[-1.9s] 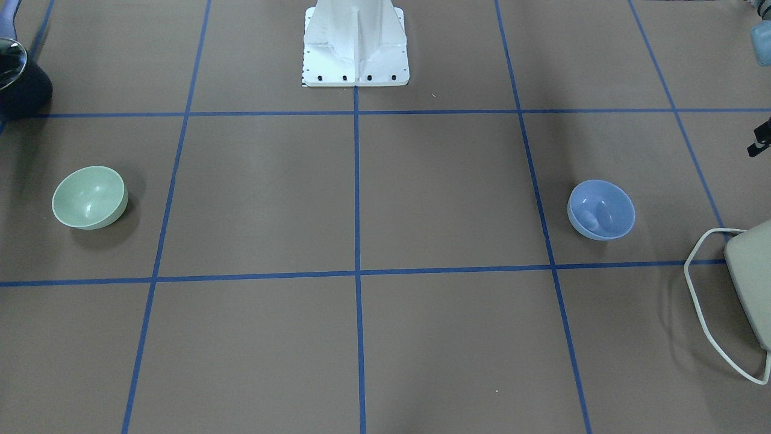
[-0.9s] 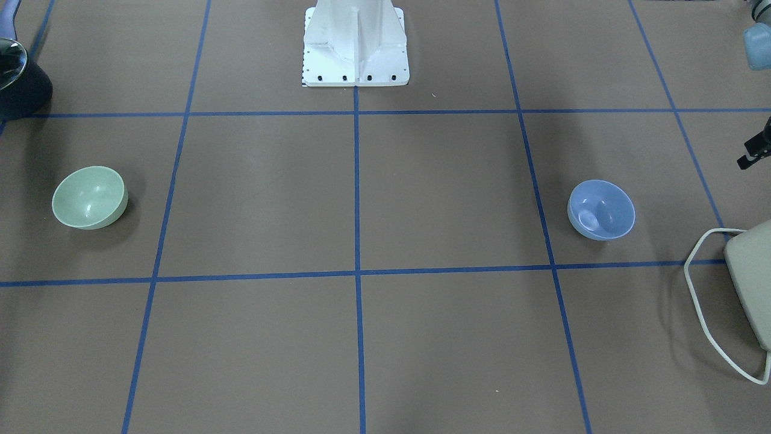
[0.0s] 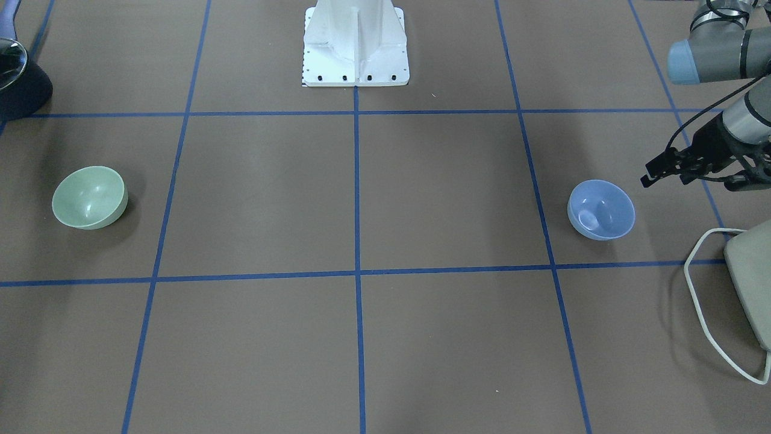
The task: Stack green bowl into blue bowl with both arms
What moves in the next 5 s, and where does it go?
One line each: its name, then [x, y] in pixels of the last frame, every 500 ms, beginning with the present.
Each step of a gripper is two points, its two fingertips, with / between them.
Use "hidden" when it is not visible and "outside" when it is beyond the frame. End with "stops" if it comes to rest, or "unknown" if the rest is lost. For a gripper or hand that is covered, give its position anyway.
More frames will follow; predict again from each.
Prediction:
blue bowl: [601, 210] [601, 210] [601, 210] [600, 210] [596, 211] [590, 210] [566, 211] [504, 212] [445, 202] [405, 191] [377, 180]
robot's left gripper: [682, 183]/[645, 185] [671, 199]/[634, 201] [652, 207]/[618, 209] [638, 207]/[609, 209] [626, 208]/[610, 209] [619, 208]/[616, 209] [599, 210]/[598, 210] [521, 207]/[520, 207] [465, 199]/[464, 199] [431, 183]/[429, 183] [404, 171]/[402, 172]
robot's right gripper: outside [16, 198]/outside [51, 193]/[6, 206] [64, 190]/[20, 203] [69, 189]/[25, 202] [70, 189]/[27, 201] [71, 189]/[27, 201] [72, 188]/[28, 201] [72, 186]/[29, 199] [64, 193]/[23, 207] [63, 195]/[23, 210]

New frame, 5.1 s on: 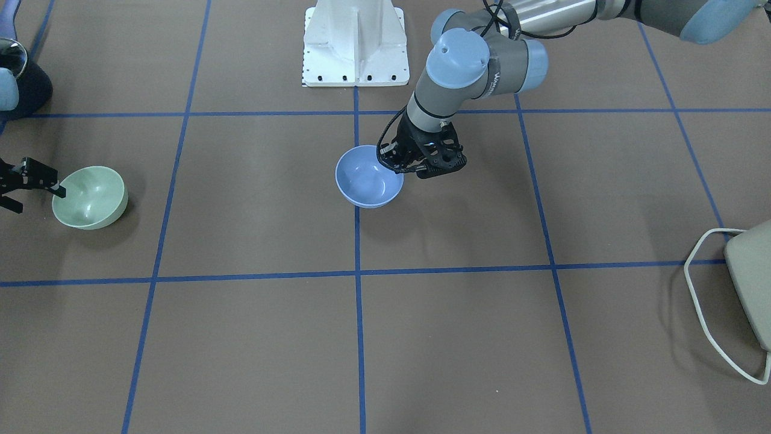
green bowl: [90, 198] [90, 198] [90, 198] [92, 198] [97, 197] [100, 196] stops
robot's left gripper: [398, 170]/[397, 170] [388, 174]/[387, 175] [386, 175]/[384, 175] [385, 175]/[384, 175] [385, 174]/[383, 175] [393, 175]/[375, 179] [401, 171]/[366, 177] stops
robot's right gripper: [64, 195]/[24, 209] [68, 195]/[29, 208] [76, 196]/[43, 207] [76, 200]/[55, 208] [74, 202]/[65, 206] [77, 201]/[69, 204] [77, 196]/[70, 199] [72, 197]/[66, 200] [73, 200]/[53, 208] [72, 203]/[44, 214] [81, 202]/[54, 212]

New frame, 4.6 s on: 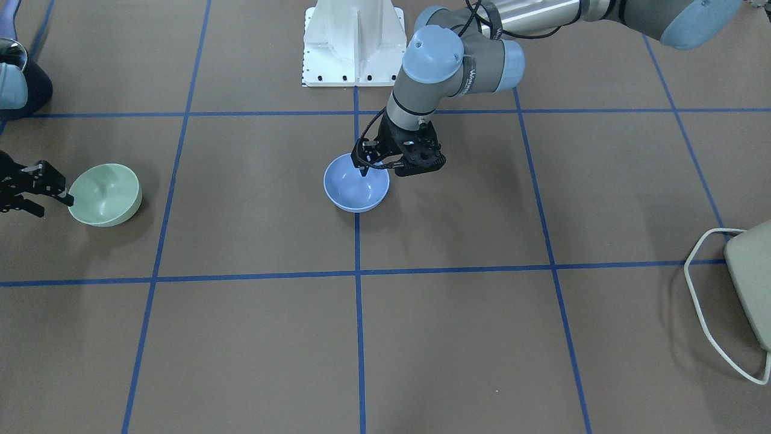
green bowl: [105, 195] [107, 194] [108, 194] [113, 192] [124, 189] [163, 183] [245, 172] [317, 163] [341, 158] [357, 157] [358, 162]
robot's left gripper: [401, 167]/[364, 173] [403, 167]/[365, 174] [404, 167]/[366, 174] [404, 168]/[367, 174] [406, 168]/[369, 175] [431, 169]/[392, 171] [481, 173]/[441, 170] [540, 176]/[500, 168] [566, 177]/[528, 169] stops
robot's right gripper: [72, 203]/[44, 214] [85, 201]/[58, 211] [91, 200]/[70, 208] [83, 204]/[82, 205] [92, 201]/[90, 201] [127, 201]/[126, 202] [214, 188]/[212, 188] [287, 174]/[285, 174] [319, 166]/[317, 167] [327, 165]/[325, 165] [332, 169]/[330, 170]

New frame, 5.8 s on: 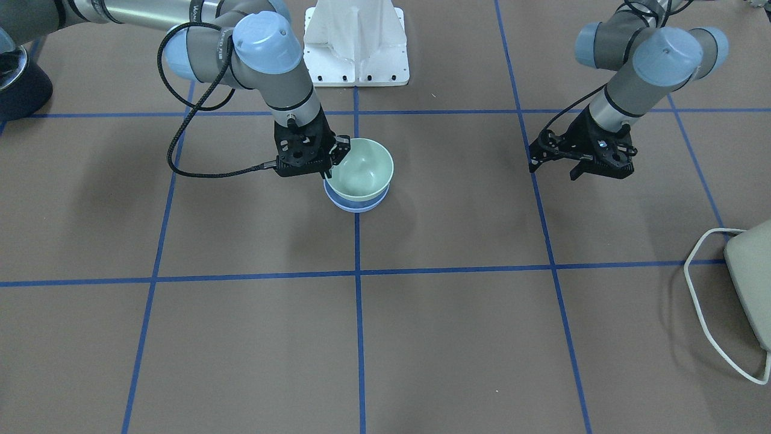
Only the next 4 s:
robot's left gripper: [570, 178]/[532, 170] [569, 178]/[531, 170] [569, 178]/[531, 171] [582, 176]/[544, 169] [660, 183]/[620, 171] [768, 186]/[728, 172] outside/[764, 155] outside/[761, 142] outside/[761, 134]
robot's right gripper: [329, 177]/[327, 177] [330, 178]/[326, 178] [341, 175]/[315, 179] [336, 173]/[293, 180] [250, 194]/[200, 203] [156, 202]/[103, 209] [99, 204]/[48, 205] [9, 186]/outside outside

